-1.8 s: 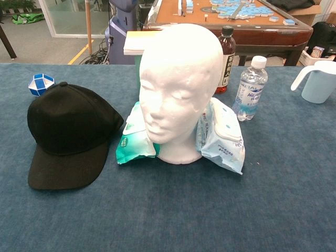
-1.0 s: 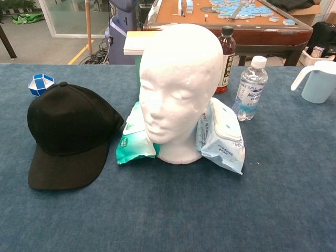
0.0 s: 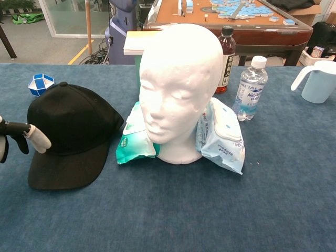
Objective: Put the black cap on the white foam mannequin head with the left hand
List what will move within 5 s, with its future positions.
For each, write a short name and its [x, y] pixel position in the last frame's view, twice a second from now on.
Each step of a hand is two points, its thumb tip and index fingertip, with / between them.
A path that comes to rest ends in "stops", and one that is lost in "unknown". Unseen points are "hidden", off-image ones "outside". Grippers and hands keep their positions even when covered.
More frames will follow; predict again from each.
black baseball cap: [72, 134] [73, 130] [72, 127] [71, 127] [71, 127] [71, 127] [71, 127] [72, 125] [74, 120] [77, 110] [78, 103]
left robot hand: [1, 147]/[49, 146] [12, 133]/[54, 137] [9, 134]/[45, 129] [12, 171]/[38, 145] [28, 190]/[43, 158] [37, 187]/[47, 159] [39, 185]/[47, 159] [42, 180]/[47, 155] [43, 169]/[46, 143] [42, 152]/[45, 123] [39, 136]/[43, 111]

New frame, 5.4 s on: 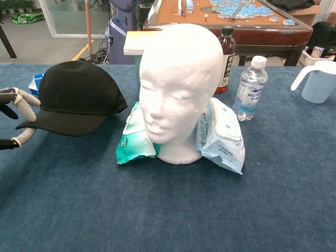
black baseball cap: [77, 98] [63, 83] [48, 67] [52, 38] [69, 16] [75, 6] [95, 1] [129, 2] [151, 7] [164, 15] [174, 26]
left robot hand: [35, 127]/[39, 104] [12, 89]/[17, 64] outside outside outside outside outside outside outside outside [161, 15]/[163, 5]

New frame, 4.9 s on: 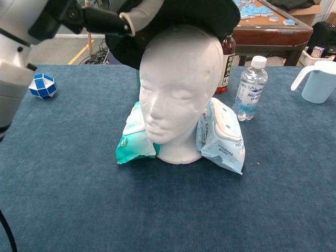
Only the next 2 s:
black baseball cap: [172, 22] [178, 39] [180, 55] [180, 61] [180, 61]
left robot hand: [160, 0]/[162, 0] [159, 49]/[165, 19] [139, 75]/[156, 38] [99, 83]/[123, 38] [36, 87]/[49, 32]

